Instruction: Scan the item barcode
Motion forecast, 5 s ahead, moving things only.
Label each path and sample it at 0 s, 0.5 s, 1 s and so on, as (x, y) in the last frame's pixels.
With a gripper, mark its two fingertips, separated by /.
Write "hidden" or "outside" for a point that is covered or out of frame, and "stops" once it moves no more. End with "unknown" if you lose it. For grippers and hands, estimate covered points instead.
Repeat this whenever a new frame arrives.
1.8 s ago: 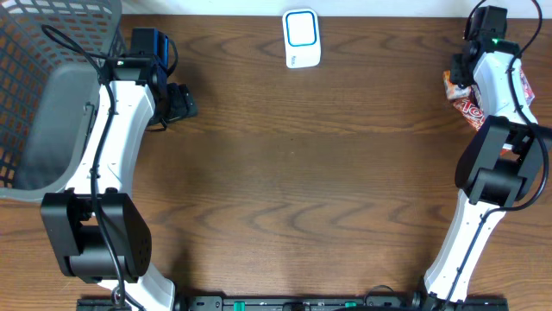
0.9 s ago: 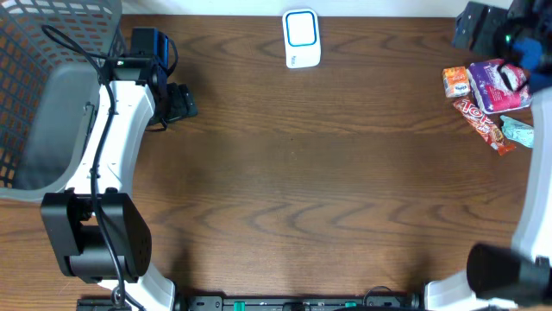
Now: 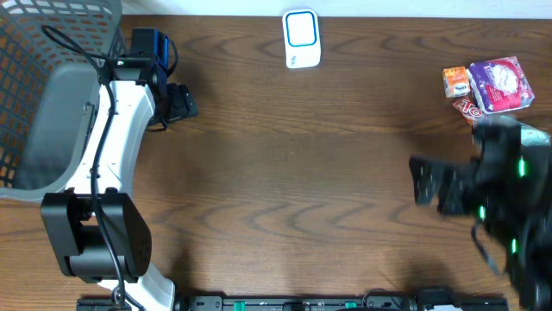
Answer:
robot's right gripper: (412, 163)/(467, 163) (410, 213)/(463, 213) (408, 235)/(459, 236) (408, 236)/(460, 236) (407, 227)/(460, 223) (399, 226)/(452, 207) (387, 202)/(437, 182) (381, 192)/(430, 174) (383, 183)/(432, 170) (387, 179)/(434, 172) (389, 179)/(436, 174)

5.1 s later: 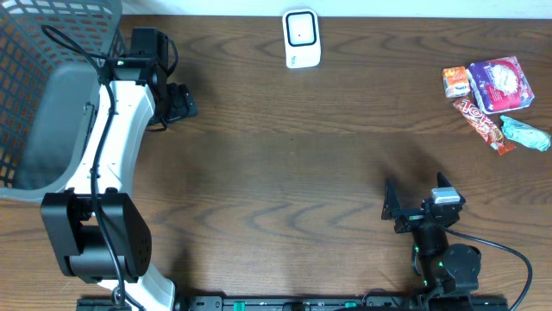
robot's left gripper: (141, 123)/(182, 111) (141, 123)/(182, 111) (141, 123)/(182, 111) (141, 123)/(182, 111) (141, 123)/(182, 111) (141, 123)/(182, 111) (141, 123)/(182, 111) (140, 122)/(182, 110) (149, 125)/(194, 118) (167, 151)/(211, 159) (161, 167)/(207, 177)

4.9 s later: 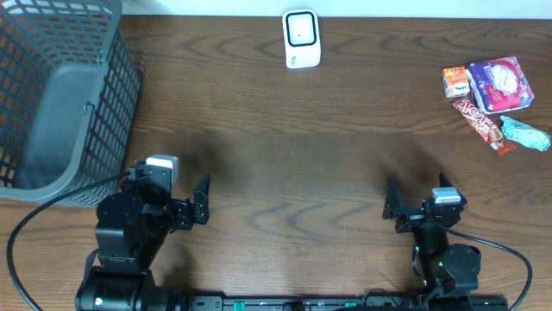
robot's left gripper: (160, 166)/(207, 176) (159, 179)/(206, 189) (159, 174)/(207, 184) (152, 165)/(201, 174) (146, 164)/(195, 170) (151, 172)/(197, 176) (147, 177)/(192, 176) stops

